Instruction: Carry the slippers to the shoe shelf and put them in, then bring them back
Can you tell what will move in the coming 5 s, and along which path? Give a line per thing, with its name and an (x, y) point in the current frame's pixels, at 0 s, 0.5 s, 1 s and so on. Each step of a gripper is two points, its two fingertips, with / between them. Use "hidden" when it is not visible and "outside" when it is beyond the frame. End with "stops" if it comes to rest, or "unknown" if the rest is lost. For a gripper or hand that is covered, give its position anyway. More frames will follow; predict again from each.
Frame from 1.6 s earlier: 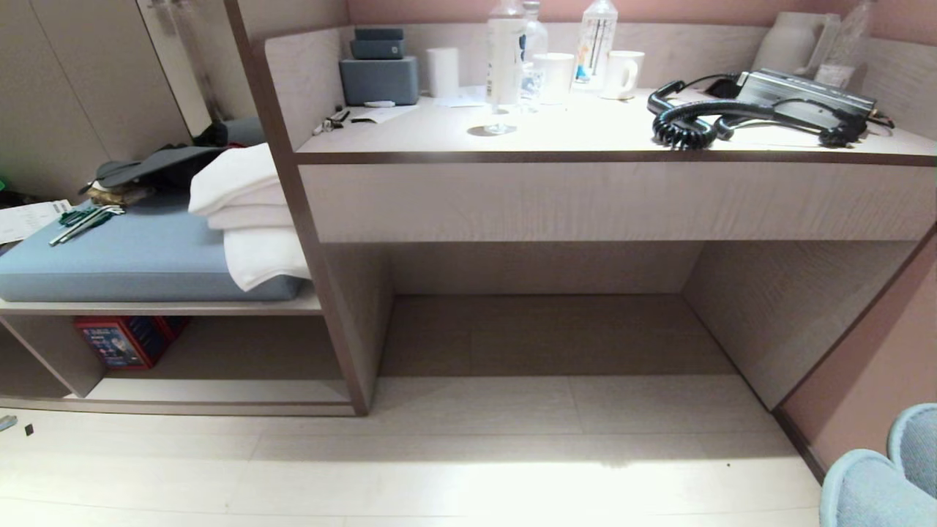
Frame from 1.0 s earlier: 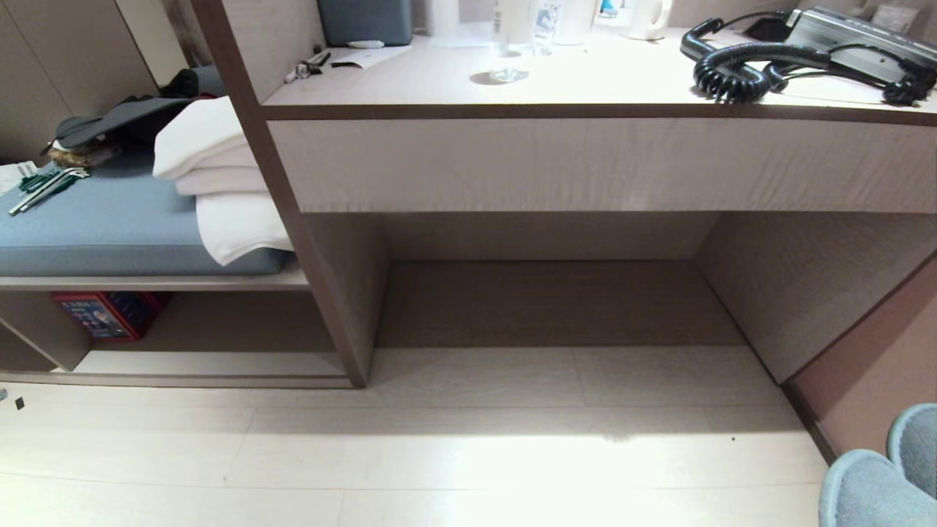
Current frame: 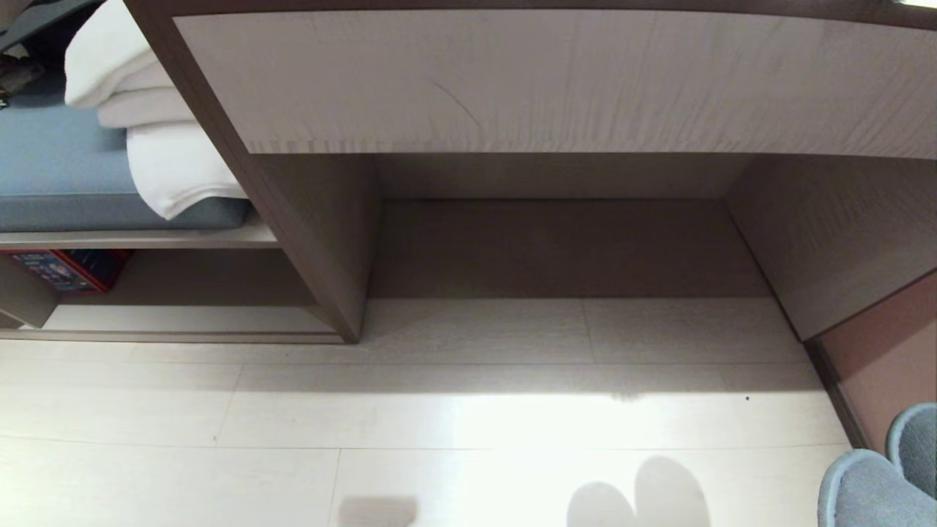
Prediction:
grey slipper: (878, 505) (878, 505) (878, 505) (878, 505) (877, 505) (876, 505) (875, 505) (874, 505) (872, 429) (869, 348) (867, 266)
grey slipper: (922, 468) (922, 468) (922, 468) (922, 468) (921, 468) (921, 467) (920, 467) (919, 467) (915, 385) (910, 298) (905, 211)
robot's right gripper: outside outside outside outside outside outside outside outside outside (924, 324)/(928, 324) (872, 214)/(875, 213)

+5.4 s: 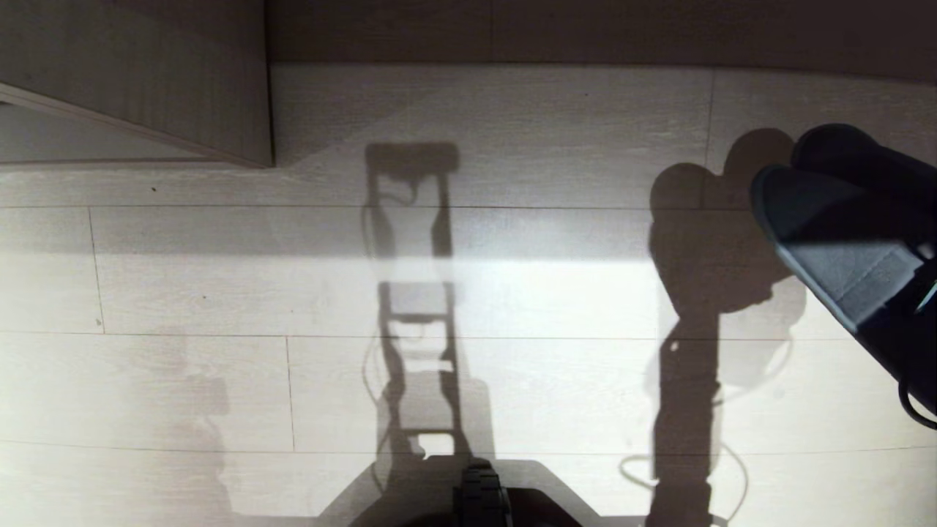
grey slipper: (861, 278) (886, 308) (890, 300) (881, 281) (867, 268) (848, 261) (824, 255) (811, 246) stops
grey slipper: (893, 222) (916, 256) (924, 261) (916, 243) (907, 238) (899, 231) (886, 229) (875, 227) stops
robot's right gripper: (863, 230)/(866, 229) (908, 271)/(911, 270) (920, 266)/(923, 265) (909, 237)/(911, 237) (889, 229)/(892, 229) (872, 223)/(888, 222) (841, 248)/(893, 244) (820, 288)/(886, 280) (813, 305)/(876, 293) (771, 285)/(775, 284) (752, 218)/(754, 218)

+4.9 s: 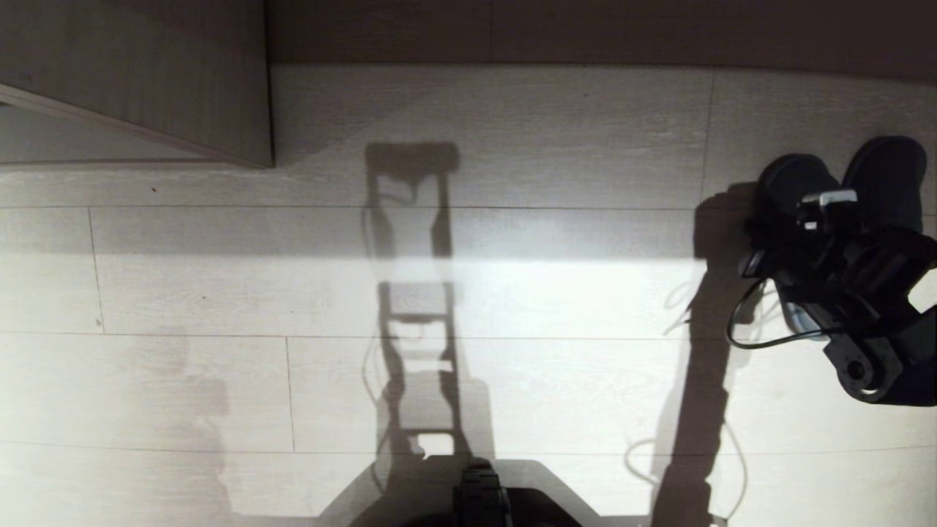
robot's right gripper: (753, 226)/(755, 226) (758, 174)/(761, 174) (787, 152)/(789, 152) (807, 136)/(810, 136) (811, 133)/(813, 133) (844, 168)/(846, 167) outside outside outside outside outside

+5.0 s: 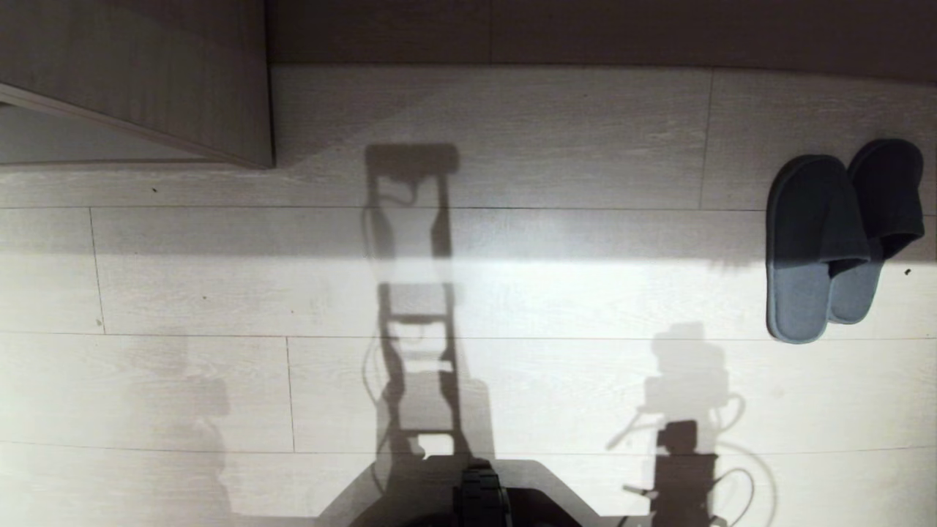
grey slipper: (811, 247) (797, 255) (770, 270) (741, 290) (718, 310) (701, 329) (686, 348) (675, 367) (667, 387) (661, 408) (656, 429)
grey slipper: (874, 230) (859, 238) (829, 254) (795, 274) (768, 295) (746, 315) (728, 336) (714, 356) (704, 376) (696, 397) (689, 418)

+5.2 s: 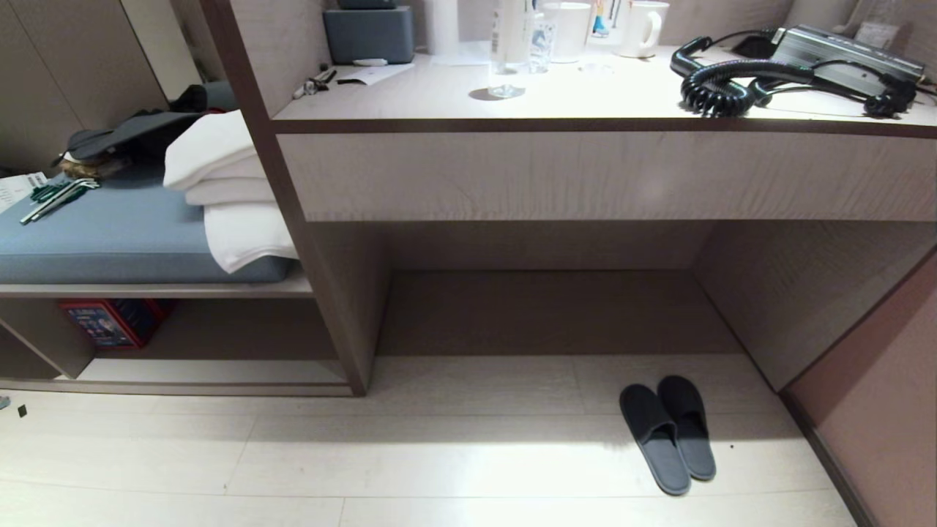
grey slipper: (654, 438) (652, 460) (650, 480) (653, 489) (682, 489) (715, 485) (748, 481) (780, 478) (810, 475) (839, 470) (868, 465)
grey slipper: (687, 426) (684, 448) (681, 470) (684, 477) (712, 477) (743, 474) (774, 471) (804, 468) (832, 465) (859, 459) (886, 454)

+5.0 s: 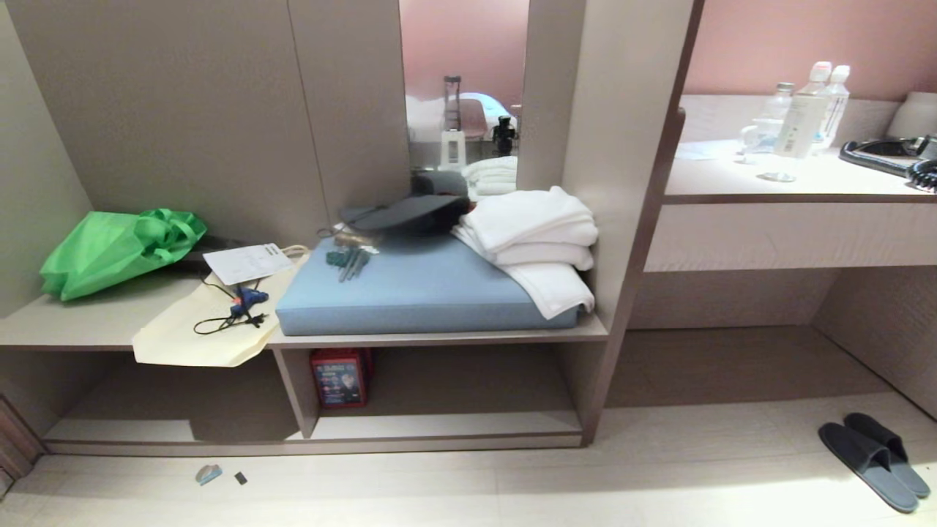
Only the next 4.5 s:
grey slipper: (868, 465) (893, 461) (890, 455) (871, 437) (845, 415) (824, 394) (803, 374) (784, 355) (767, 339) (751, 326)
grey slipper: (886, 454) (909, 449) (905, 442) (887, 428) (863, 406) (841, 386) (820, 367) (801, 349) (784, 335) (767, 322)

